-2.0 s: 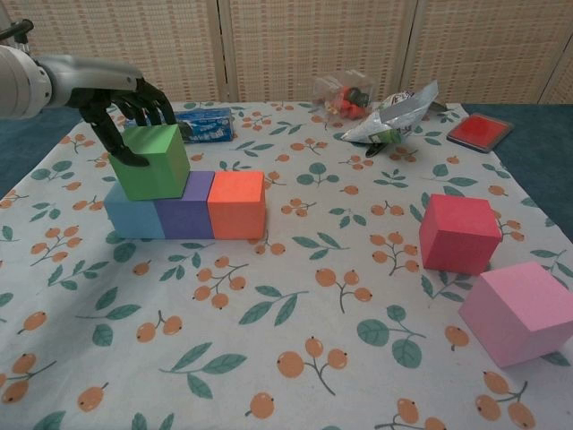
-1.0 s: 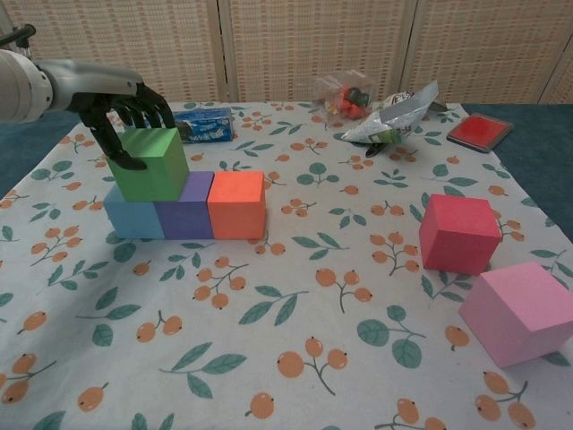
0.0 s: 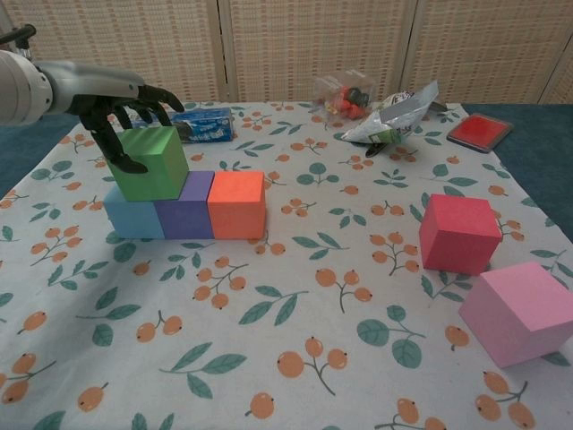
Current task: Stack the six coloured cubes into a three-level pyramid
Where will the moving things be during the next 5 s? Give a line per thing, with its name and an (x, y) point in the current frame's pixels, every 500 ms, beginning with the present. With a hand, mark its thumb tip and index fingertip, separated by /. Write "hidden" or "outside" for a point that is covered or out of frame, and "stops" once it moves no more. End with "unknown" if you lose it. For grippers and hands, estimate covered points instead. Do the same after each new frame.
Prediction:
red cube: (458, 234) (458, 234) (458, 234) (458, 234) (455, 228) (399, 185) (298, 150) (225, 155) (212, 161) (206, 163) (207, 161)
left robot hand: (144, 170)/(182, 110) (109, 136)/(134, 72) (40, 75)/(36, 8) outside outside outside outside outside outside outside outside
right robot hand: outside outside (519, 236)/(475, 144) (492, 247)/(450, 165) (477, 244)/(444, 187) (419, 195)/(394, 147) (318, 157)/(292, 112) (240, 160)/(220, 118) (226, 167)/(210, 124) (219, 170)/(203, 126) (219, 168)/(205, 124)

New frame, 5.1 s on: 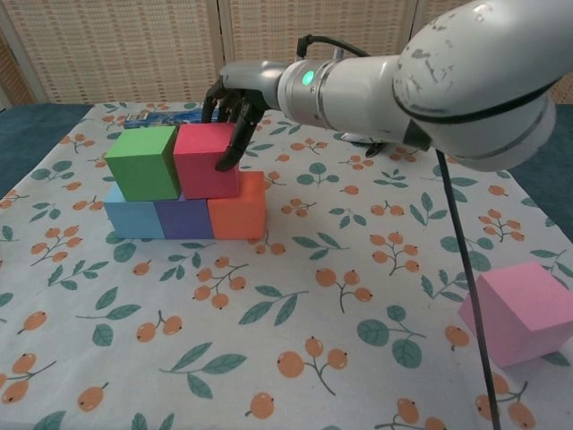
right robot hand: (219, 168)/(205, 124) (218, 167)/(204, 123) (215, 168)/(202, 125) (216, 170)/(202, 125) (216, 171)/(200, 123) (218, 170)/(197, 106) (227, 159)/(206, 91) (255, 125)/(243, 63) (218, 133)/(222, 89) (210, 145)/(213, 104) (211, 150)/(213, 110)

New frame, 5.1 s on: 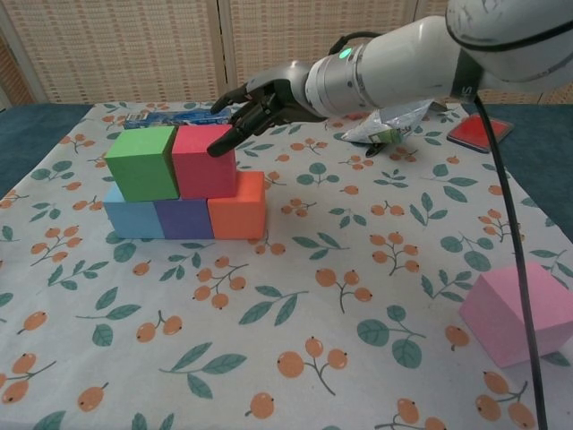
left robot hand: outside outside outside (14, 219)/(53, 154) (45, 228)/(101, 161) (62, 228)/(116, 161) (58, 230)/(113, 164) (20, 216)/(72, 145) outside outside outside
right robot hand: (211, 151)/(213, 111) (211, 155)/(213, 113) (221, 146)/(222, 100) (241, 136)/(241, 87) (249, 147)/(250, 97) (241, 152)/(243, 101) (237, 158)/(239, 106) (289, 153)/(276, 95) (413, 185)/(365, 105) (535, 258)/(462, 169) (571, 316)/(499, 221)

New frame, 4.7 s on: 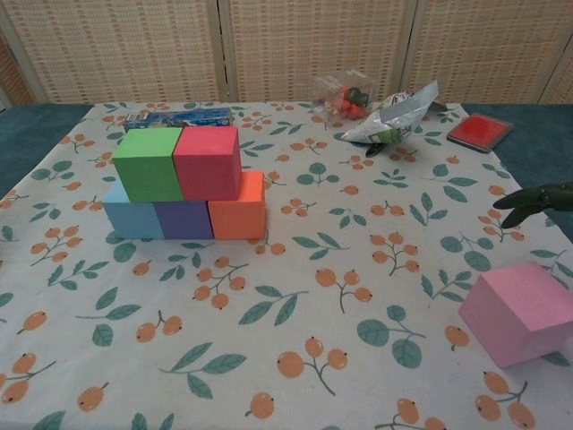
pink cube: (521, 313) (521, 313) (466, 225) (314, 100) (205, 79) (176, 101) (158, 114) (158, 114) (158, 112) (158, 107) (167, 114)
right robot hand: (571, 291)/(496, 205) (571, 333)/(500, 231) (497, 246)/(440, 179) (335, 111)/(298, 53) (216, 83)/(191, 32) (185, 101)/(159, 42) (171, 112)/(141, 44) (176, 114)/(140, 52) (174, 115)/(139, 66) (171, 112)/(144, 68) (176, 111)/(156, 66)

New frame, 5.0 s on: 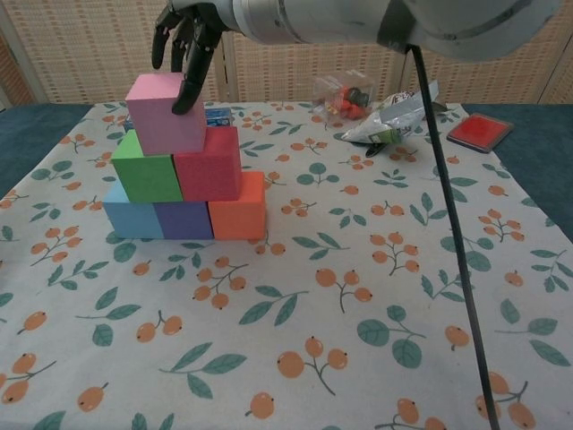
left robot hand: outside outside outside outside outside outside outside outside (0, 215)/(13, 147) (30, 224)/(76, 153) (55, 231)/(109, 162)
right robot hand: (176, 111)/(156, 66) (178, 109)/(160, 64) (178, 114)/(164, 73) (172, 107)/(162, 70) (171, 110)/(161, 73) (173, 115)/(162, 76) (173, 116)/(159, 71) (176, 116)/(154, 42) (219, 88)/(203, 9) (267, 125)/(257, 54) (258, 151)/(251, 83)

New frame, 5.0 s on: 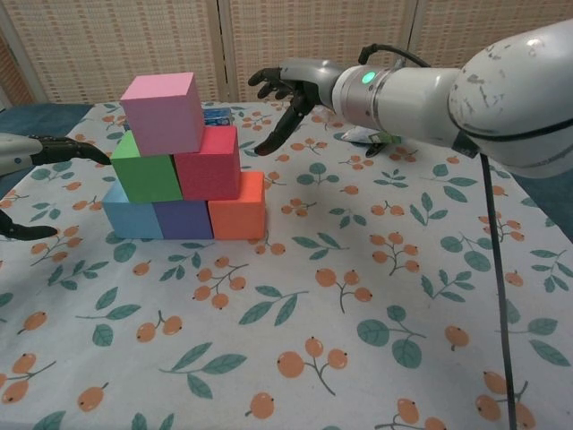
left robot hand: (55, 231)/(109, 162) (59, 230)/(112, 161) (63, 228)/(116, 159) (66, 228)/(116, 159) (64, 228)/(116, 160) (50, 240)/(107, 174) (64, 239)/(116, 172) (40, 240)/(93, 173) (41, 262)/(93, 196) (52, 274)/(100, 209) (65, 273)/(109, 209)
right robot hand: (258, 151)/(251, 83) (246, 155)/(239, 85) (237, 158)/(230, 87) (234, 161)/(227, 90) (237, 162)/(229, 91) (243, 158)/(235, 87) (236, 162)/(228, 92) (265, 165)/(253, 95) (273, 186)/(262, 120) (271, 200)/(261, 135) (263, 202)/(252, 136)

